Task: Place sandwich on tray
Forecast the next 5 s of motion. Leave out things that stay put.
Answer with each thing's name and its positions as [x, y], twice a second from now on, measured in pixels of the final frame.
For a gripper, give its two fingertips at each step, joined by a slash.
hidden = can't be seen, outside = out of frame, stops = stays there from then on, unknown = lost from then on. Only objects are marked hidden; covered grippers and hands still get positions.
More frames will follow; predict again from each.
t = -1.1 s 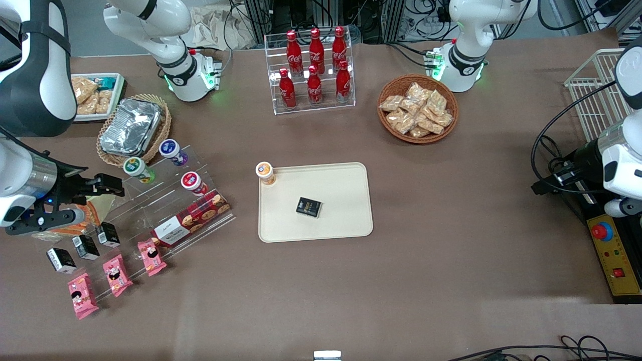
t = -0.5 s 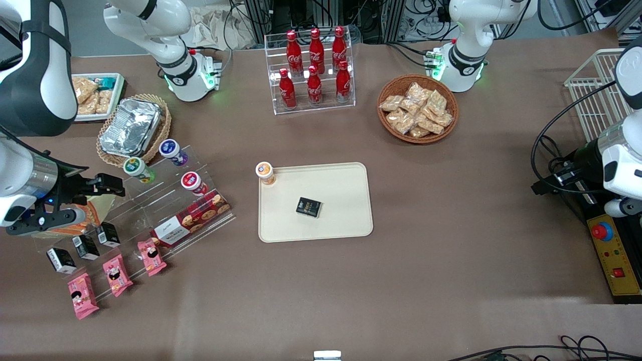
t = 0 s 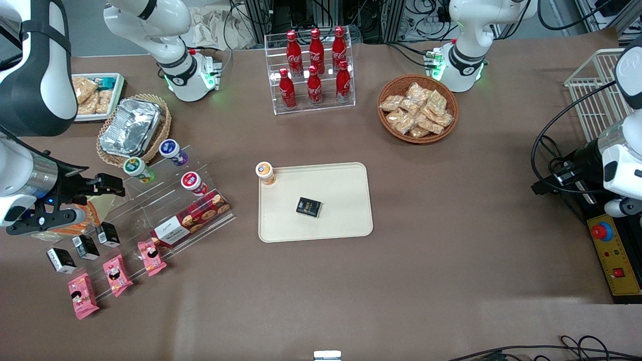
gripper: [88, 201]/[123, 193] [76, 200]/[112, 194] [47, 196]/[82, 197] [29, 194]/[55, 212] [24, 203]/[38, 230] [35, 205]/[37, 235] [39, 208]/[37, 238] [44, 209]/[42, 239] [48, 211]/[46, 239] [51, 221]/[51, 230] [52, 220]/[53, 225]

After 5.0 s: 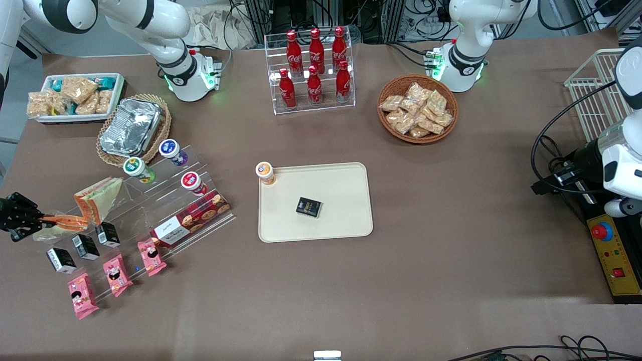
wrapped triangular sandwich: [58, 225] [35, 236] [77, 239] [123, 242] [169, 245] [241, 236] [296, 231] [307, 230] [312, 224] stops
gripper: [52, 220]/[53, 225] [31, 226]/[32, 230] [20, 232]/[24, 233] [60, 237]/[64, 236] [153, 225]/[158, 222] [227, 215]/[231, 211] [282, 218]/[284, 214] [291, 222]/[292, 219] [296, 217]/[297, 213] [298, 214]/[301, 207] [279, 220]/[293, 198]

